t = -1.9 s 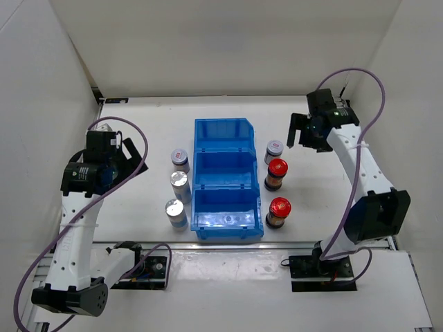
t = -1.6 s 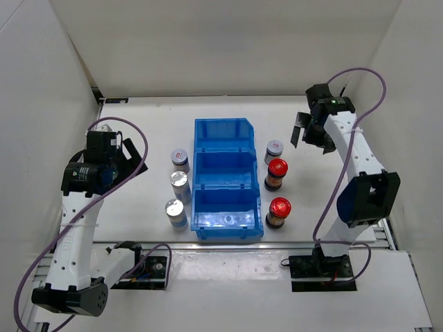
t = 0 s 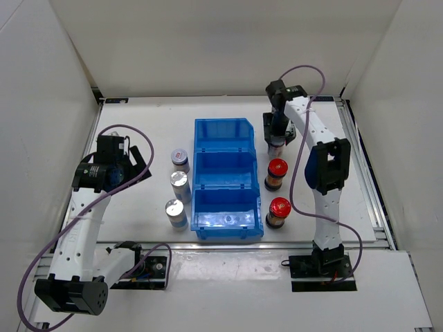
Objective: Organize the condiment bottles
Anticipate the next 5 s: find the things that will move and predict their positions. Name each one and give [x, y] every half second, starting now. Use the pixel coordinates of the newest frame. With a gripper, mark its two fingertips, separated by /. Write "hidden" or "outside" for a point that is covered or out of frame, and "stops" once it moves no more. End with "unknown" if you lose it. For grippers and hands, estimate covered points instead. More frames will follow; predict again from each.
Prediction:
small white-lidded jar: [276, 146] [248, 130] [238, 137] [235, 139] stops
robot's left gripper: [124, 186]/[147, 175] [124, 187]/[147, 176] [125, 186]/[148, 175] [127, 181]/[151, 172] [159, 150]/[179, 145] [166, 158]/[186, 154] [164, 177]/[184, 174] [168, 159]/[188, 157] [172, 160]/[193, 161] [171, 157]/[189, 158] [171, 154]/[190, 156]
robot's right gripper: [270, 145]/[286, 144] [241, 129]/[257, 126] [231, 145]/[246, 143] [228, 120]/[251, 118] [256, 88]/[281, 90] [282, 105]/[305, 112] [290, 106]/[315, 114] [296, 115]/[323, 122] [302, 146]/[328, 154] [297, 144]/[322, 153] [294, 146]/[318, 156]

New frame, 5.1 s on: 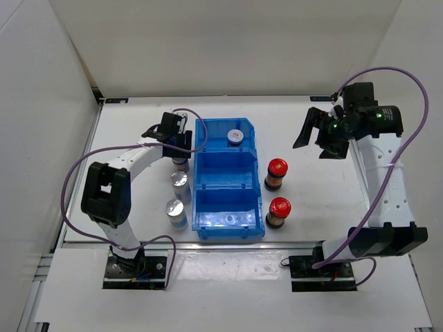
small white-lidded jar: [181, 161] [174, 158] [210, 107] [214, 136] [211, 138] stops
red-lidded sauce jar: [276, 174] [276, 174] [276, 174] [276, 174] [276, 174] [276, 174] [276, 174] [277, 171] [265, 154] [238, 163] [242, 162]
robot's left gripper: [173, 154]/[189, 156] [167, 151]/[183, 153] [194, 95]/[213, 98] [207, 126]/[223, 129] [205, 129]/[225, 134] [186, 123]/[209, 126] [151, 150]/[176, 149] [150, 163]/[175, 160] [154, 162]/[178, 158] [156, 162]/[180, 159] [159, 165]/[183, 163]
robot's right gripper: [295, 146]/[319, 156] [296, 147]/[321, 157] [297, 151]/[322, 160] [301, 154]/[327, 163] [301, 158]/[328, 166] [295, 179]/[322, 185] [273, 178]/[297, 174] [271, 177]/[288, 173] [259, 150]/[277, 145] [235, 173]/[251, 164] [237, 169]/[252, 161]

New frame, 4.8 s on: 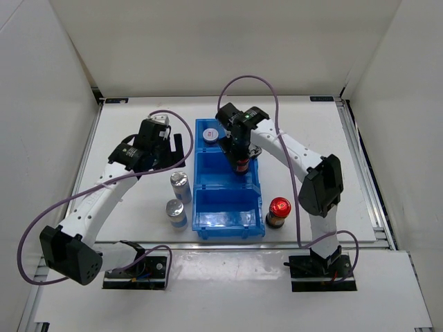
red-lidded sauce jar: [278, 212] [278, 212] [278, 212] [278, 212] [278, 212] [276, 213] [278, 188] [230, 156] [205, 147] [201, 151] [205, 155]
robot's left gripper: [159, 164]/[183, 162] [158, 169]/[182, 167] [160, 171]/[183, 170] [164, 164]/[188, 166] [159, 162]/[183, 165] [151, 166]/[176, 170] stops
robot's right gripper: [236, 168]/[252, 159] [239, 171]/[255, 164] [236, 164]/[258, 155] [240, 140]/[266, 132] [267, 191]/[294, 186] [268, 212]/[289, 210] [271, 193]/[292, 192] [227, 137]/[247, 132] [193, 150]/[209, 141] [193, 152]/[209, 143] [195, 153]/[212, 144]

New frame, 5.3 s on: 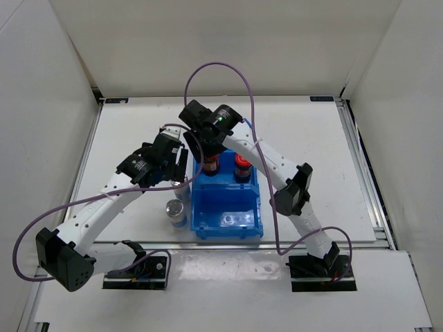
red-lidded sauce jar: [210, 160] [226, 170] [221, 167] [221, 169] [221, 169] [221, 169] [221, 169] hidden [221, 169] stops
silver-capped shaker bottle: [181, 187] [181, 187] [181, 187] [181, 187] [181, 187] [182, 169] [195, 153] [240, 181] [246, 207] [247, 204] [247, 203]
robot's left gripper: [154, 168]/[178, 172] [156, 171]/[181, 176] [162, 173]/[186, 178] [169, 178]/[192, 185] [172, 180]/[194, 186] [173, 179]/[189, 182] [180, 131]/[197, 138] [238, 173]/[248, 188] [241, 196]/[252, 211] [243, 187]/[259, 207] [207, 163]/[233, 177]
robot's right gripper: [202, 160]/[219, 152] [223, 172]/[240, 165] [214, 170]/[230, 162] [208, 164]/[229, 153] [211, 130]/[237, 121] [232, 117]/[262, 109] [263, 142]/[295, 135] [277, 143]/[310, 141] [285, 141]/[318, 141] [285, 144]/[317, 144] [284, 145]/[316, 145]

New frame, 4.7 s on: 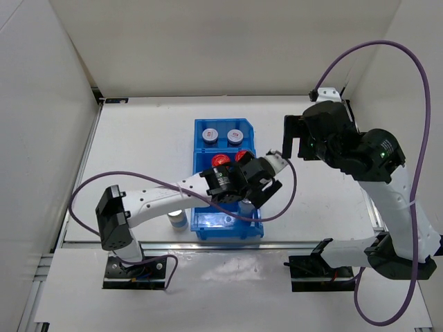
silver-capped shaker bottle: [176, 214] [176, 214] [176, 214] [176, 213] [183, 209] [200, 199] [215, 193] [217, 201] stops
robot's left gripper: [244, 174]/[262, 193] [179, 180]/[206, 188] [158, 216]/[184, 216] [160, 211]/[185, 208] [164, 206]/[182, 204] [176, 165]/[196, 166] [205, 184]/[223, 191] [209, 193]/[225, 202] [211, 191]/[232, 202] [206, 153]/[231, 164] [113, 152]/[140, 145]
robot's right gripper: [285, 145]/[317, 144] [279, 148]/[311, 147] [275, 150]/[306, 148] [278, 150]/[308, 147] [278, 153]/[308, 149] [278, 157]/[308, 153] [283, 159]/[313, 156] [282, 159]/[312, 155] [276, 163]/[304, 157] [277, 164]/[305, 158] [280, 153]/[309, 147]

